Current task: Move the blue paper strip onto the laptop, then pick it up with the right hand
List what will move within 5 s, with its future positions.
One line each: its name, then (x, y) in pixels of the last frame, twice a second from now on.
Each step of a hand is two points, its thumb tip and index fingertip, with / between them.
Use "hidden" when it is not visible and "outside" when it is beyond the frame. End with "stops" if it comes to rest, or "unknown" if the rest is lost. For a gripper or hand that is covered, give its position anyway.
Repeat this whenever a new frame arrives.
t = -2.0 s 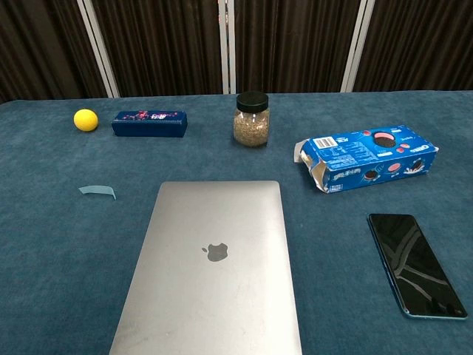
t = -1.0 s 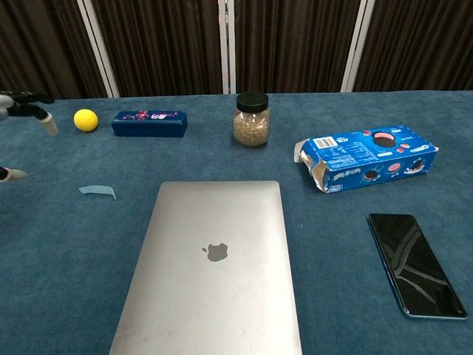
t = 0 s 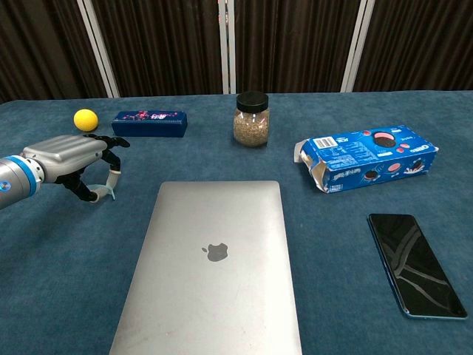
blue paper strip: (101, 189) (109, 180) (160, 181) (184, 203) (187, 217) stops
left robot hand: (108, 189)/(110, 187) (116, 182)/(117, 180) (166, 184)/(168, 183) (187, 206)/(190, 205) (183, 228)/(234, 179) (152, 166)/(192, 90) outside outside outside outside outside
right robot hand: outside outside outside outside outside outside outside outside (359, 158)/(304, 149) (222, 182)/(188, 194) (189, 201)/(168, 212)

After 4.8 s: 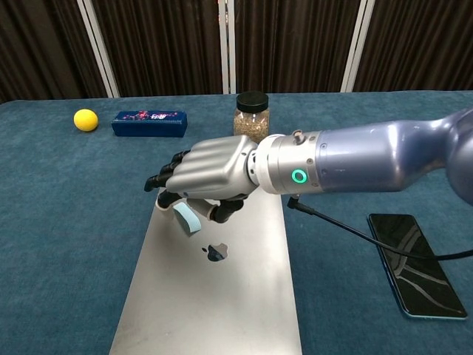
blue paper strip: (187, 217) (190, 216) (194, 213) (202, 203) (203, 200) (203, 200) (208, 200) (212, 199) stops
right robot hand: (188, 200)/(163, 209) (192, 203)/(175, 215) (199, 201)/(188, 216) (218, 180)/(206, 196) (228, 172)/(213, 184) (225, 182)/(213, 195) (229, 189)/(223, 207) (233, 190)/(227, 207) (231, 191)/(227, 208) (230, 190)/(228, 209) (232, 158)/(225, 180)

